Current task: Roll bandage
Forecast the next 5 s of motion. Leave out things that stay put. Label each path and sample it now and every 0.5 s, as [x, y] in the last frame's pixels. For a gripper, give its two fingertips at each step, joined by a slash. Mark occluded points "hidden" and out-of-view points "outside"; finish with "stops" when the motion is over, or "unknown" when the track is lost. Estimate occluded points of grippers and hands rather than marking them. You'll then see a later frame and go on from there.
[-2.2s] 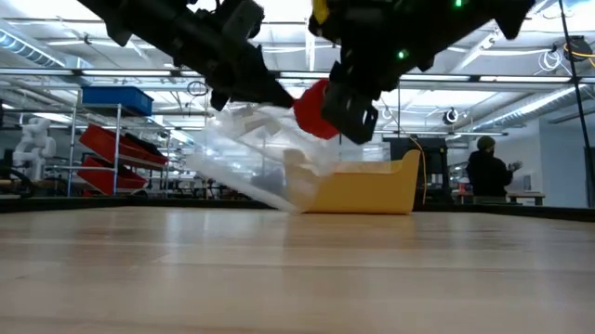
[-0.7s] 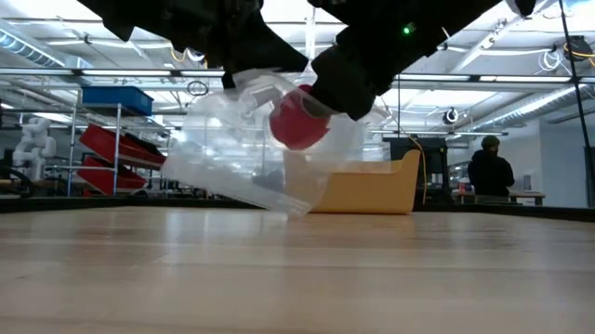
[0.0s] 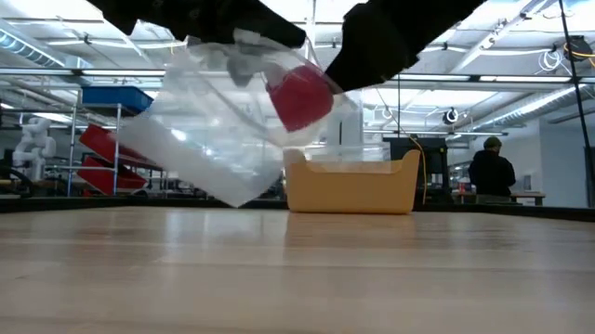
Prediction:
red bandage roll: [300, 97] [313, 103] [312, 127] [312, 121] [312, 113] [318, 123] [328, 131] [322, 149] [293, 172] [288, 185] [304, 191]
clear plastic zipper bag: [232, 116] [295, 135] [314, 143] [310, 140] [303, 131] [314, 100] [328, 82] [327, 95] [303, 117] [298, 126] [315, 127]
robot's left gripper: [304, 44]/[304, 44] [304, 50]/[304, 50] [298, 73]/[298, 73] [302, 64]/[302, 64] [287, 16]/[284, 8] [262, 50]/[250, 36] [275, 25]/[263, 7] [281, 33]/[280, 31] [262, 52]/[262, 51] [261, 49]/[261, 49] [255, 58]/[255, 58]
robot's right gripper: [316, 89]/[330, 81] [326, 47]/[337, 47] [325, 40]/[334, 40] [316, 71]/[318, 71] [316, 70]/[316, 70] [330, 28]/[330, 28] [336, 10]/[336, 10] [341, 20]/[341, 20] outside [256, 2]/[268, 9] [238, 15]/[245, 26]

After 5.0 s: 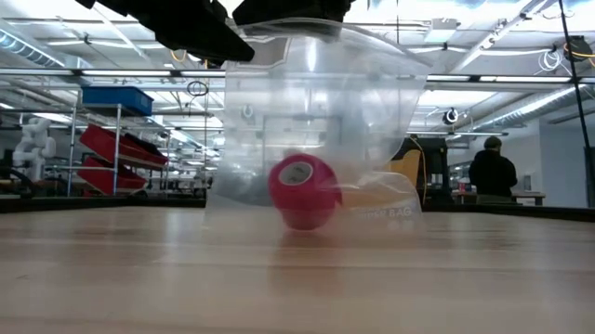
red bandage roll: [304, 191] [301, 192] [296, 190] [252, 177] [199, 162] [184, 155] [180, 149] [178, 140] [188, 144] [213, 158] [238, 172]
clear plastic zipper bag: [315, 127] [314, 131] [290, 140] [254, 135] [217, 127] [224, 116] [230, 107] [223, 102] [227, 102] [238, 111] [249, 120]
robot's left gripper: [255, 58]/[255, 58] [256, 57]/[256, 57] [257, 65]/[257, 65] [242, 34]/[242, 34] [220, 5]/[220, 5] outside [207, 1]/[207, 1] outside outside [203, 5]/[203, 5] [215, 29]/[215, 29]
robot's right gripper: [238, 15]/[245, 26] [240, 24]/[242, 27] [249, 36]/[250, 36] [263, 26]/[263, 26] [274, 35]/[274, 35] [298, 55]/[298, 55] [328, 64]/[328, 64] [331, 67]/[332, 68] [332, 49]/[334, 52] [391, 56]/[401, 57] [352, 30]/[357, 39]

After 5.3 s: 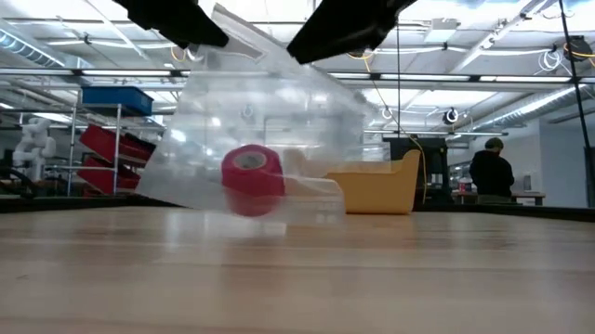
red bandage roll: [253, 180] [254, 178] [256, 157] [257, 109] [238, 79] [236, 80] [218, 103] [201, 125] [227, 153] [255, 171] [274, 176]
clear plastic zipper bag: [256, 125] [246, 127] [246, 113] [242, 79] [234, 53] [231, 56] [223, 76] [215, 96] [236, 106] [250, 117] [272, 119]
robot's left gripper: [228, 42]/[228, 42] [231, 42]/[231, 42] [227, 48]/[227, 48] outside outside outside outside outside outside [221, 12]/[221, 12] [228, 51]/[224, 50]
robot's right gripper: [296, 45]/[301, 54] [284, 63]/[287, 72] [294, 48]/[298, 59] [320, 65]/[329, 85] [326, 108]/[335, 115] [290, 99]/[288, 110] [296, 128]/[296, 129] [322, 109]/[320, 113] [294, 9]/[295, 20] [263, 55]/[262, 62] [281, 82]/[281, 82]

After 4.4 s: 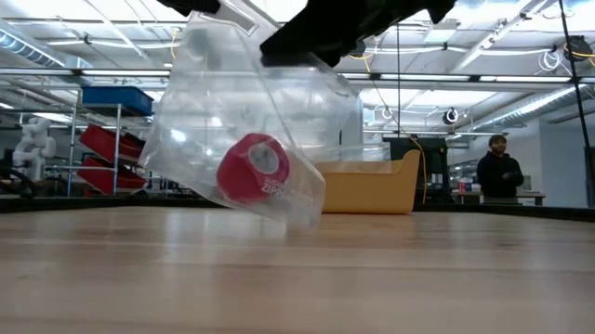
red bandage roll: [253, 169] [263, 179] [318, 165] [337, 130] [361, 146] [360, 165] [355, 174] [349, 183] hidden hidden hidden
clear plastic zipper bag: [247, 116] [262, 119] [312, 121] [330, 103] [348, 131] [351, 154] [349, 150] [348, 147] [350, 151] [353, 155] [356, 160]
robot's left gripper: [220, 10]/[220, 10] [226, 35]/[224, 33] [228, 97]/[226, 98] [236, 99]/[236, 100] [248, 85]/[249, 85] [247, 89]/[248, 90] stops
robot's right gripper: [263, 44]/[262, 56] [275, 72]/[275, 72] [309, 69]/[309, 69] [327, 52]/[327, 52] [339, 81]/[339, 81] [349, 121]/[349, 121] [350, 110]/[350, 110] [350, 116]/[350, 116] [365, 115]/[365, 115] [368, 109]/[368, 109] [355, 137]/[355, 137]

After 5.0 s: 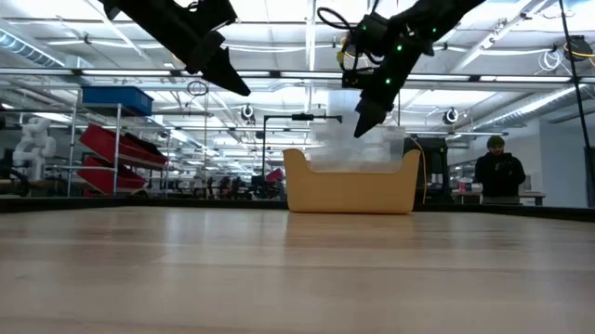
robot's left gripper: [245, 92]/[248, 93] [245, 92]/[248, 93] [240, 61]/[243, 59] [203, 15]/[203, 10] [187, 14]/[186, 12] outside outside [143, 19]/[142, 18] [145, 65]/[144, 64] [146, 62]/[145, 61] [150, 83]/[149, 82]
robot's right gripper: [355, 137]/[355, 137] [343, 136]/[347, 133] [350, 76]/[355, 77] [373, 10]/[373, 10] [381, 1]/[381, 1] outside outside outside [456, 36]/[456, 36] [469, 38]/[469, 38] [465, 72]/[465, 72]

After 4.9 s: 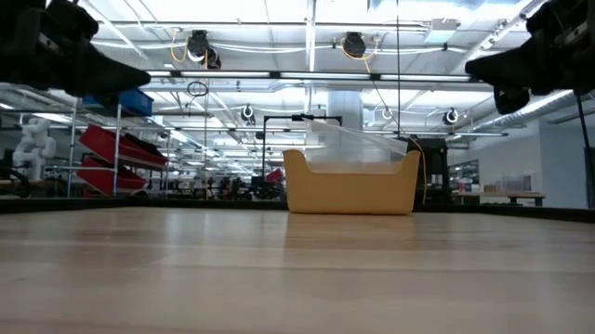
robot's right gripper: [465, 66]/[465, 66] [465, 72]/[465, 72] [465, 85]/[465, 85] stops

